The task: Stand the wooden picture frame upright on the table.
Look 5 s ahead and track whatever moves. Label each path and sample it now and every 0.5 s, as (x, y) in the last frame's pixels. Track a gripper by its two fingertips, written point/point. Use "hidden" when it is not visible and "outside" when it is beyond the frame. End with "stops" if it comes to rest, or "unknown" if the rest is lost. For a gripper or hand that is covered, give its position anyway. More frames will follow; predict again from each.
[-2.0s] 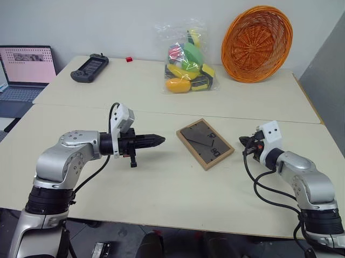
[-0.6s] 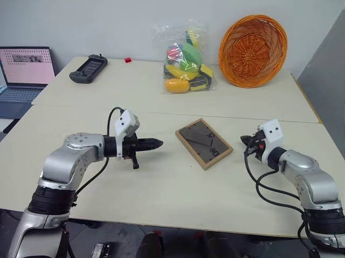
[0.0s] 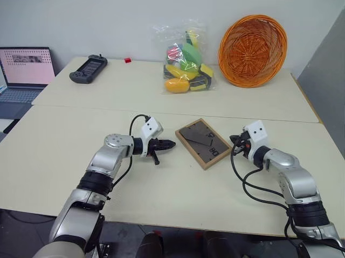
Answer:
left gripper: (176, 144)/(175, 143) (182, 144)/(181, 142) (185, 141)/(184, 140) (184, 140)/(183, 139) (184, 138)/(184, 137) (184, 138)/(184, 137) (183, 143)/(182, 142) (181, 148)/(180, 149) (180, 154)/(178, 156) (186, 149)/(179, 155) (189, 150)/(179, 157)
right gripper: (230, 137)/(231, 136) (227, 142)/(228, 141) (225, 144)/(226, 143) (233, 145)/(234, 143) (220, 144)/(221, 142) (220, 144)/(221, 142) (223, 142)/(224, 141) (226, 140)/(227, 139) (230, 138)/(231, 137) (228, 137)/(229, 135) (225, 138)/(226, 137)

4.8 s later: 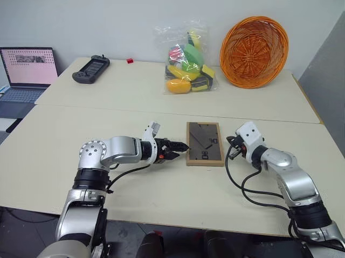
wooden picture frame: (204, 144) (204, 144) (204, 144) (200, 144) (196, 144) (190, 144) (189, 143) (191, 141) (193, 138) (194, 135) (183, 132)
left gripper: (190, 148)/(180, 155) (188, 154)/(178, 161) (189, 153)/(179, 160) (189, 153)/(179, 160) (189, 153)/(179, 160) (188, 152)/(180, 159) (187, 151)/(182, 155) (186, 149)/(183, 152) (187, 146)/(184, 149) (186, 142)/(183, 146) (172, 140)/(170, 143)
right gripper: (226, 138)/(227, 137) (223, 139)/(224, 137) (210, 135)/(211, 134) (211, 139)/(212, 138) (212, 143)/(213, 142) (209, 144)/(210, 143) (207, 145)/(208, 143) (210, 143)/(211, 141) (215, 141)/(216, 139) (218, 140)/(220, 138) (233, 129)/(235, 127)

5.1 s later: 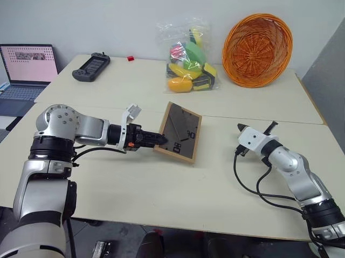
wooden picture frame: (180, 132) (186, 135) (188, 137) (190, 135) (189, 137) (191, 145) (191, 144) (192, 144) (192, 143) (192, 142) (192, 138)
left gripper: (168, 140)/(165, 143) (172, 144)/(170, 146) (174, 145)/(171, 148) (176, 143)/(173, 145) (175, 144)/(172, 146) (175, 143)/(172, 146) (176, 142)/(173, 145) (177, 142)/(174, 145) (177, 142)/(174, 145) (177, 140)/(174, 143) (176, 138)/(174, 141)
right gripper: (238, 125)/(240, 124) (217, 108)/(220, 102) (209, 102)/(211, 94) (201, 111)/(202, 103) (196, 111)/(197, 102) (193, 108)/(198, 104) (208, 119)/(212, 117) (198, 122)/(202, 125) (204, 116)/(207, 118) (199, 121)/(202, 124) (200, 118)/(204, 121)

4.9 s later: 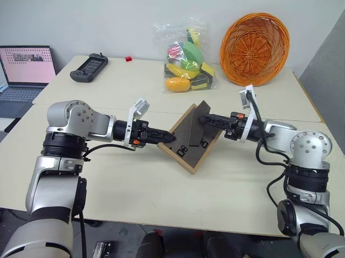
wooden picture frame: (192, 138) (192, 139) (192, 138) (191, 135) (190, 133) (191, 132) (192, 129) (192, 126) (192, 126) (190, 127) (189, 128)
left gripper: (176, 138)/(174, 141) (177, 138)/(174, 141) (177, 138)/(175, 140) (176, 136)/(174, 138) (176, 133)/(173, 136) (176, 132)/(174, 135) (176, 130)/(174, 133) (176, 128)/(174, 131) (176, 128)/(173, 131) (177, 129)/(171, 134) (170, 122)/(162, 128)
right gripper: (199, 119)/(203, 122) (204, 116)/(208, 117) (223, 122)/(227, 117) (230, 130)/(235, 119) (221, 132)/(224, 118) (208, 132)/(210, 118) (206, 126)/(207, 115) (207, 117)/(206, 112) (207, 117)/(206, 112) (205, 118)/(204, 114) (204, 119)/(203, 115)

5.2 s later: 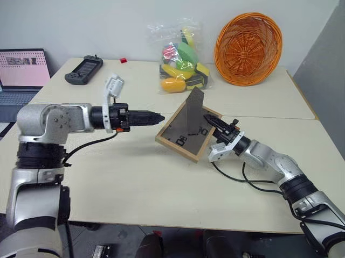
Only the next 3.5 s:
wooden picture frame: (189, 128) (198, 104) (184, 108) (176, 124) (181, 121) (183, 121) (184, 120) (186, 119)
left gripper: (165, 118)/(158, 123) (166, 141)/(161, 129) (168, 153)/(163, 130) (169, 153)/(165, 130) (156, 155)/(149, 132) (149, 149)/(139, 127) (152, 147)/(141, 125) (154, 144)/(143, 122)
right gripper: (204, 119)/(203, 115) (200, 117)/(202, 114) (178, 137)/(183, 133) (176, 146)/(180, 142) (178, 142)/(182, 139) (180, 141)/(184, 137) (190, 144)/(196, 135) (199, 147)/(208, 134)

